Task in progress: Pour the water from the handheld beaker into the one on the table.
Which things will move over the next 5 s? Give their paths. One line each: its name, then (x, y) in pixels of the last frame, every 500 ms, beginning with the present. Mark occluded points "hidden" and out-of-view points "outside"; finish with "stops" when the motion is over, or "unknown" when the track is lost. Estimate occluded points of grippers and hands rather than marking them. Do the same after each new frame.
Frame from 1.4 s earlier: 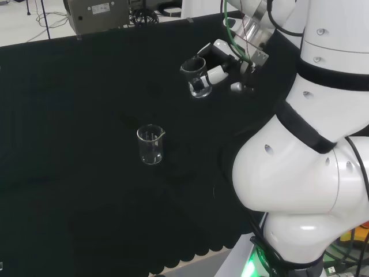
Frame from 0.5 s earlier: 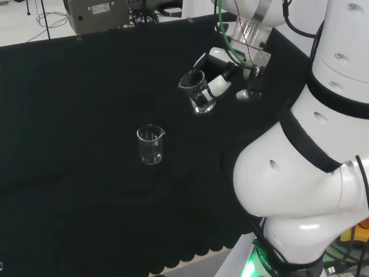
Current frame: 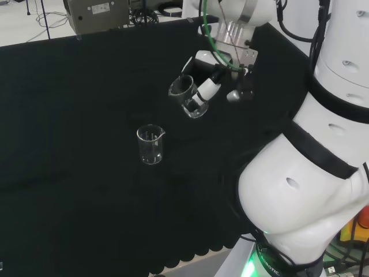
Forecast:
clear glass beaker: (189, 97) (185, 106) (182, 115) (187, 121) (189, 122) (183, 120) (177, 120) (175, 119) (174, 119) stops
robot's hand: (180, 99) (169, 105) (159, 116) (179, 125) (181, 127) (175, 124) (169, 125) (167, 124) (167, 125) (167, 126) (165, 124)

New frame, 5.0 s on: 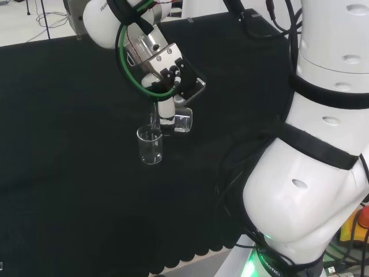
clear glass beaker: (172, 118) (172, 119) (171, 119) (171, 120) (169, 120) (167, 120) (166, 119) (165, 118) (165, 117) stops
robot's hand: (165, 124) (163, 125) (165, 125) (165, 125) (163, 126) (161, 126) (162, 125) (160, 124) (160, 122) (158, 123) (157, 123)

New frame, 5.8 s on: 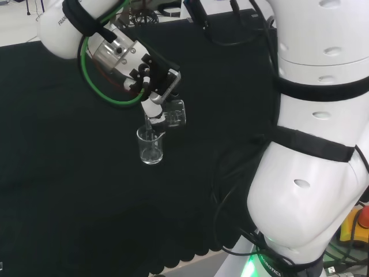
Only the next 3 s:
clear glass beaker: (165, 114) (167, 111) (169, 109) (172, 107) (173, 106) (173, 107) (173, 103)
robot's hand: (161, 120) (161, 118) (166, 114) (168, 111) (166, 111) (167, 113) (166, 108)

